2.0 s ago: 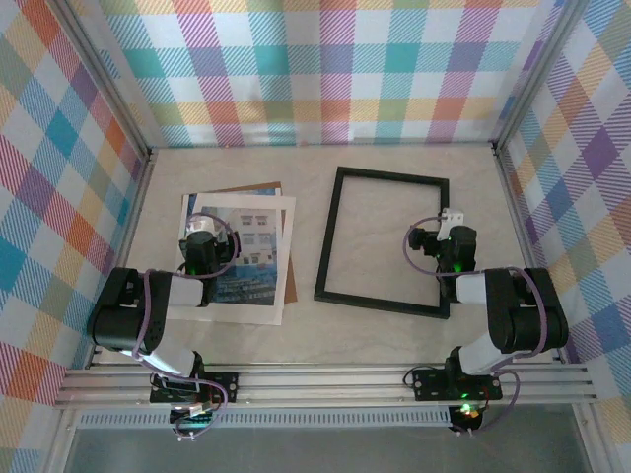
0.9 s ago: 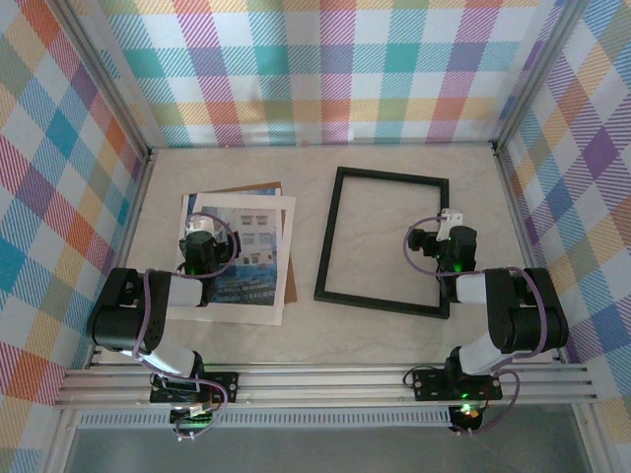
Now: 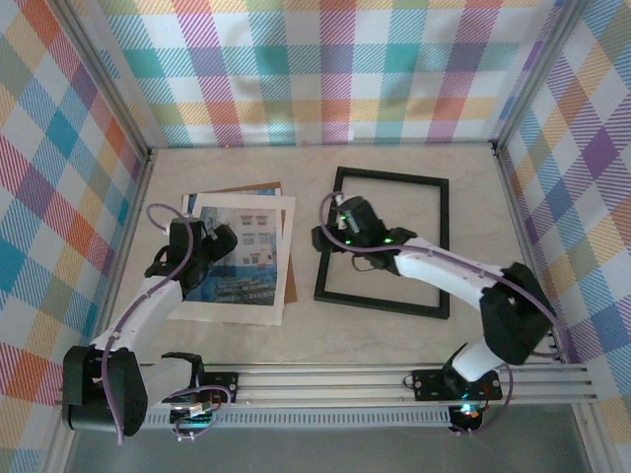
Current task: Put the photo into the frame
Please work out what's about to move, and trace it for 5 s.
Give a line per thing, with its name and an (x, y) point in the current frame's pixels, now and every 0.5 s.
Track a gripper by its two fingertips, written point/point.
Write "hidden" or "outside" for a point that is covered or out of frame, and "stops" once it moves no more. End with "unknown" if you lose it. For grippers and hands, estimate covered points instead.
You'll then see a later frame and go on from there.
clear plastic sheet: (236, 256) (236, 256) (236, 256) (236, 255) (238, 252) (238, 249) (237, 248) (244, 238) (298, 214) (411, 181) (432, 177)
robot's left gripper: (198, 255)/(226, 236) (211, 274)/(235, 252) (216, 280)/(238, 256) (229, 275)/(249, 251) (225, 272)/(244, 247) (226, 272)/(245, 246) (226, 272)/(245, 246) (224, 271)/(244, 246) (225, 212)/(250, 190) (278, 233)/(308, 224) (312, 231)/(337, 229)
robot's right gripper: (317, 234)/(343, 230) (282, 256)/(300, 255) (279, 261)/(298, 261) (276, 257)/(296, 258) (276, 254)/(295, 257) (276, 247)/(294, 252) (272, 247)/(285, 252) (277, 246)/(278, 246) (322, 198)/(322, 198) (445, 161)/(446, 161) (461, 154)/(461, 154)

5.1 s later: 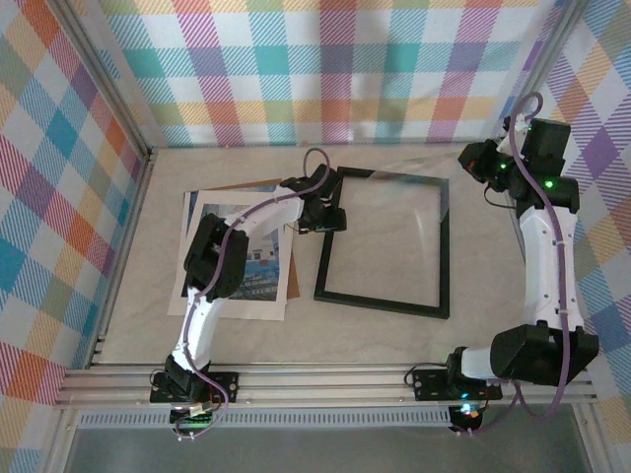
clear plastic sheet: (432, 177) (434, 173) (422, 167) (391, 166) (364, 188) (355, 217) (357, 227) (358, 237) (360, 242) stops
black picture frame: (387, 241) (386, 241) (376, 244) (371, 244) stops
robot's left gripper: (314, 230)/(339, 228) (319, 238)/(333, 237) (315, 248)/(322, 247) (294, 250)/(313, 244) (239, 255)/(259, 242) (242, 250)/(262, 236) (244, 247)/(265, 233) (251, 246)/(278, 227) (269, 241)/(296, 225) (272, 242)/(299, 227) (271, 244)/(298, 229)
robot's right gripper: (461, 154)/(461, 154) (461, 154)/(461, 154) (453, 147)/(453, 147) (422, 144)/(422, 144) (383, 176)/(384, 176) (379, 224)/(379, 224) (384, 224)/(384, 225) (389, 238)/(389, 238) (398, 237)/(399, 237) (403, 240)/(404, 241) (403, 233)/(404, 233)

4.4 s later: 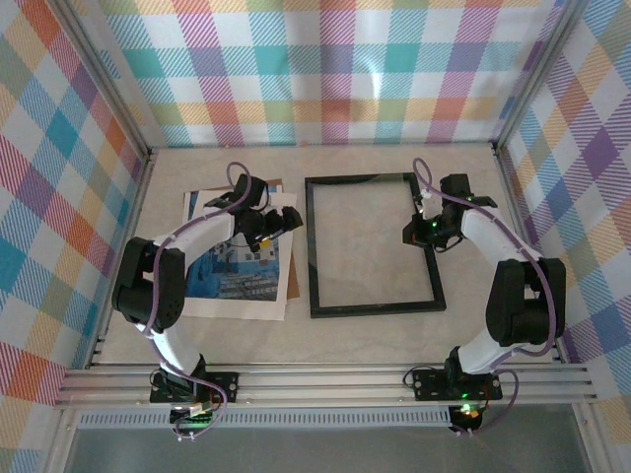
robot's left gripper: (272, 242)/(299, 227) (271, 243)/(298, 228) (271, 245)/(298, 230) (271, 247)/(298, 232) (271, 247)/(298, 233) (271, 247)/(298, 233) (270, 247)/(298, 233) (259, 246)/(287, 231) (223, 259)/(248, 238) (217, 284)/(242, 261) (218, 301)/(243, 279)
robot's right gripper: (403, 240)/(403, 241) (403, 233)/(404, 233) (405, 233)/(405, 233) (407, 233)/(407, 233) (405, 230)/(406, 230) (402, 233)/(406, 234) (405, 232)/(424, 235) (422, 224)/(444, 227) (344, 239)/(363, 240) (274, 272)/(287, 270) (275, 270)/(287, 270)

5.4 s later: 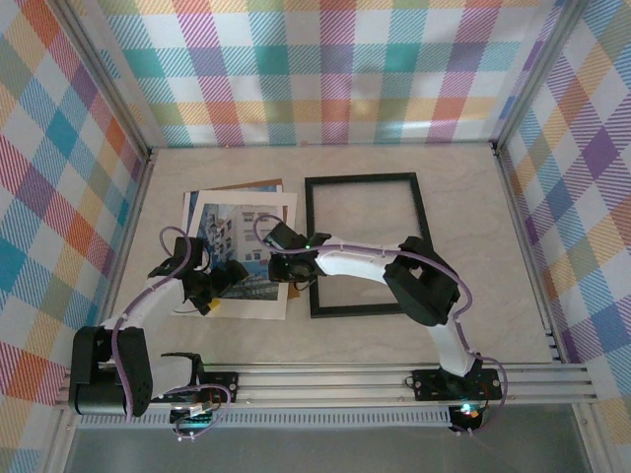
robot's right gripper: (275, 274)/(287, 274) (274, 278)/(289, 278) (273, 279)/(290, 278) (272, 281)/(292, 280) (270, 281)/(289, 282) (260, 270)/(278, 272) (266, 262)/(283, 267) (261, 258)/(275, 265) (262, 264)/(277, 274) (267, 284)/(284, 295) (280, 285)/(282, 286)

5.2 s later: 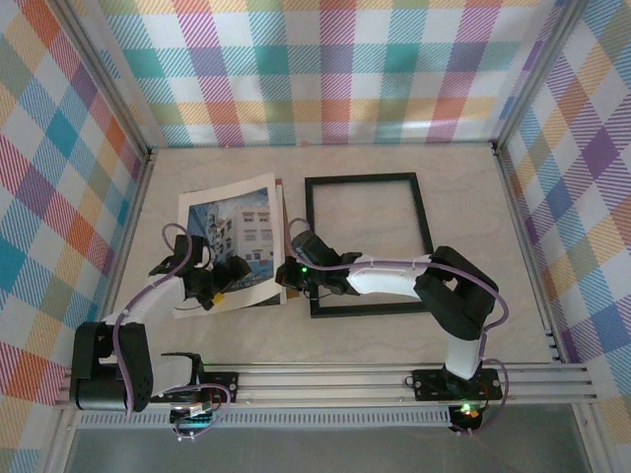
white mat border: (228, 244) (257, 228) (294, 228) (331, 230) (363, 232) (367, 235) (365, 236) (368, 240) stops
robot's left gripper: (223, 295)/(247, 274) (219, 271)/(243, 248) (231, 264)/(253, 240) (247, 267)/(271, 246) (249, 269)/(274, 248) (252, 271)/(277, 250) (251, 272)/(276, 252) (250, 275)/(275, 255) (248, 275)/(274, 256) (242, 275)/(269, 257) (238, 281)/(265, 262)
robot's right gripper: (278, 277)/(279, 278) (302, 250)/(303, 250) (357, 244)/(357, 244) (407, 252)/(408, 252) (423, 261)/(424, 261) (419, 264)/(420, 264) (412, 265)/(412, 265) (406, 262)/(430, 266) (412, 260)/(448, 265) (384, 235)/(410, 242) (327, 201)/(335, 203)

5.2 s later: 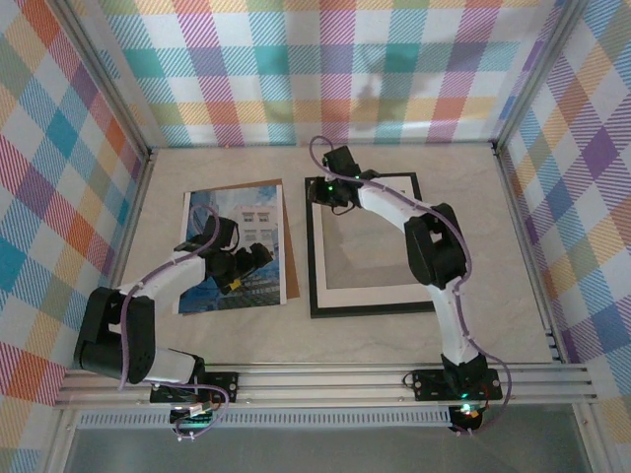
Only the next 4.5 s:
blue building photo: (232, 248) (232, 248) (232, 248) (232, 248) (232, 248) (232, 248) (232, 248) (231, 248) (234, 245) (249, 235)
robot's left gripper: (240, 281)/(266, 262) (242, 280)/(268, 261) (242, 279)/(268, 260) (234, 276)/(260, 257) (220, 290)/(245, 268) (219, 298)/(244, 276) (219, 298)/(244, 276) (220, 298)/(244, 276) (218, 299)/(243, 278) (229, 269)/(261, 260)
robot's right gripper: (313, 195)/(319, 196) (303, 181)/(316, 185) (309, 184)/(324, 189) (310, 187)/(326, 192) (291, 260)/(299, 260) (283, 288)/(292, 288) (278, 289)/(289, 290) (270, 289)/(280, 290) (281, 283)/(282, 283) (295, 251)/(296, 251)

